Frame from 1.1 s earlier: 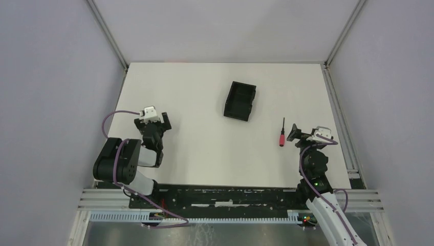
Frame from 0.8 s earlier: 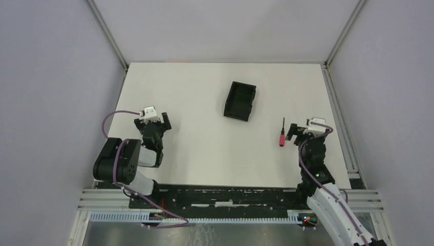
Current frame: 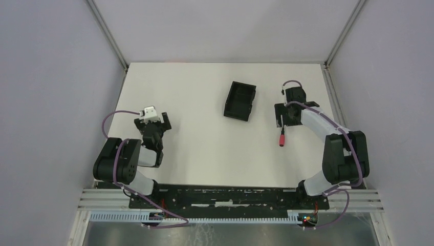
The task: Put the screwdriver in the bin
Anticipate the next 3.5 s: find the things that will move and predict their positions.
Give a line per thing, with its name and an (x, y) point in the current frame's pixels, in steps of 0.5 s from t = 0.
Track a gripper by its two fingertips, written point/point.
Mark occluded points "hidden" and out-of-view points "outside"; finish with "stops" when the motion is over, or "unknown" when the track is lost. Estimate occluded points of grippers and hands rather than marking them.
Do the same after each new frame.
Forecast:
red-handled screwdriver: (282, 134) (285, 121) (274, 95) (250, 88) (242, 97) (239, 105) stops
right gripper: (278, 126)/(299, 124) (283, 120)/(288, 119) (271, 96)/(276, 95) (247, 90)/(252, 89) (240, 97)/(245, 96) (239, 96)/(251, 95) (260, 105)/(283, 104) (282, 123)/(311, 124)

